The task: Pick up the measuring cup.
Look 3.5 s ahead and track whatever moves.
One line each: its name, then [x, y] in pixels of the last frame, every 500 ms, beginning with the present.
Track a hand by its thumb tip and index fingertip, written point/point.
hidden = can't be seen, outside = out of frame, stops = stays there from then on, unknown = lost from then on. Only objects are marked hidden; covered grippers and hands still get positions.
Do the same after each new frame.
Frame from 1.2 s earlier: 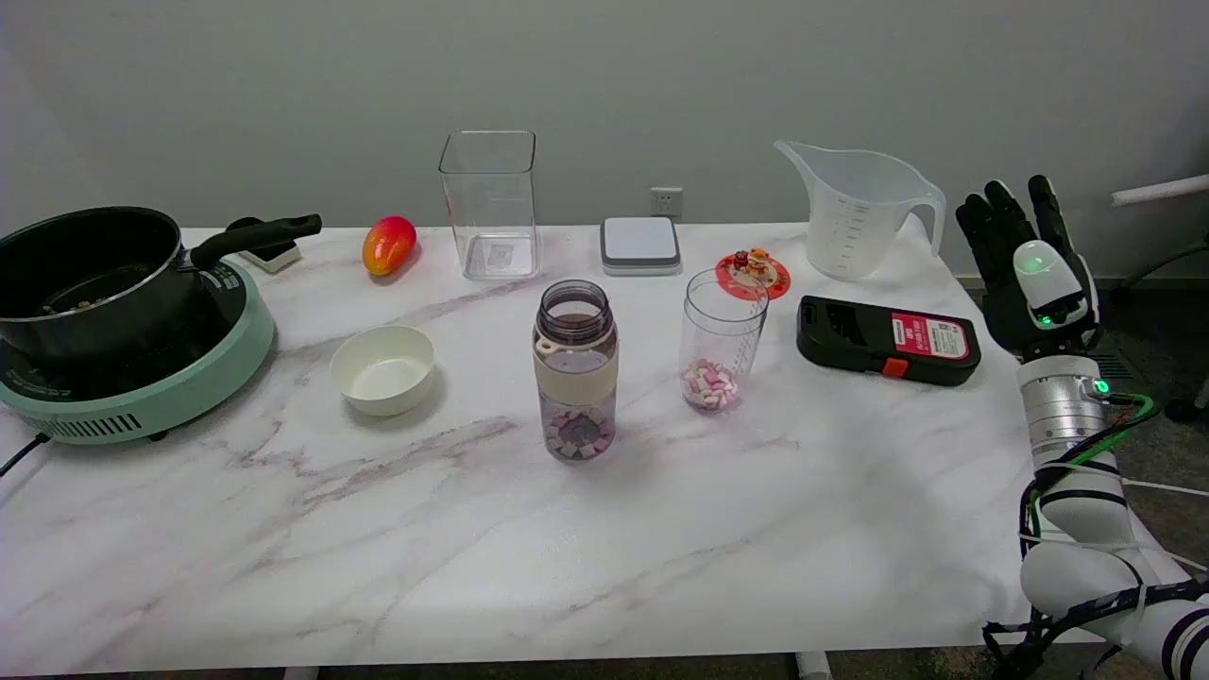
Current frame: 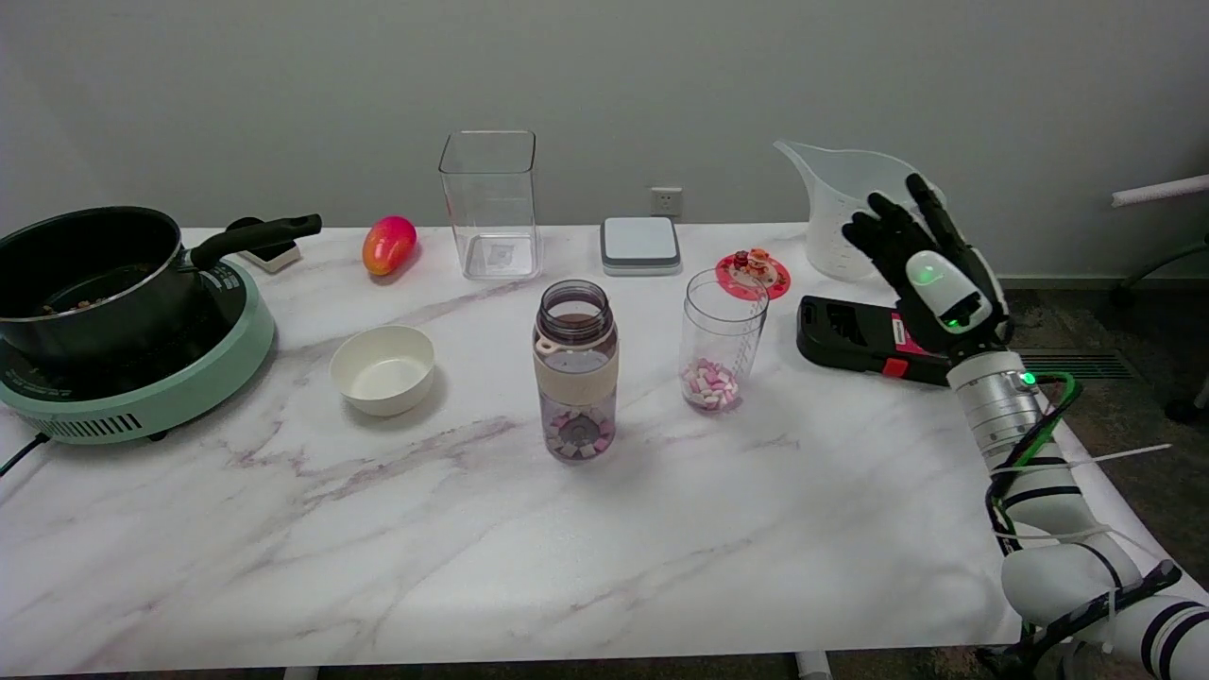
left hand (black and white robot hand): [918, 259]/[912, 178] [816, 304]/[810, 213] [759, 341]/[762, 239] [746, 366]/[746, 227] [737, 370]/[742, 217] [710, 382]/[725, 229] [674, 363]/[703, 272] [676, 355]/[705, 274]
hand (human hand) on the right: outside outside outside [1122, 130]/[1105, 142] [1092, 136]/[1079, 151] stops

